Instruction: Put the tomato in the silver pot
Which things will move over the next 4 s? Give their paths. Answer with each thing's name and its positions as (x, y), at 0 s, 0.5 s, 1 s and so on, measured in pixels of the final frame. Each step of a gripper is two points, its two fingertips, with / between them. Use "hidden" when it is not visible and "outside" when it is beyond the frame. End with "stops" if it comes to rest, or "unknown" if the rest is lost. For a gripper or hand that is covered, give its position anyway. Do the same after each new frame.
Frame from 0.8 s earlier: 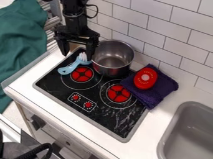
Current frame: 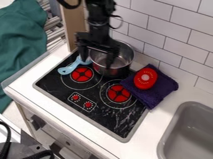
red toy tomato slice: (145, 79) (145, 79) (145, 79) (145, 79) (145, 79) (144, 76) (142, 65) (123, 49) (110, 50)
black robot gripper: (84, 62)/(108, 69) (111, 67)/(134, 76) (121, 71)/(144, 80) (131, 76)/(153, 84) (132, 77)/(156, 85) (132, 75)/(154, 84) (130, 64)/(152, 74) (112, 50)/(134, 57) (95, 45)/(115, 50)

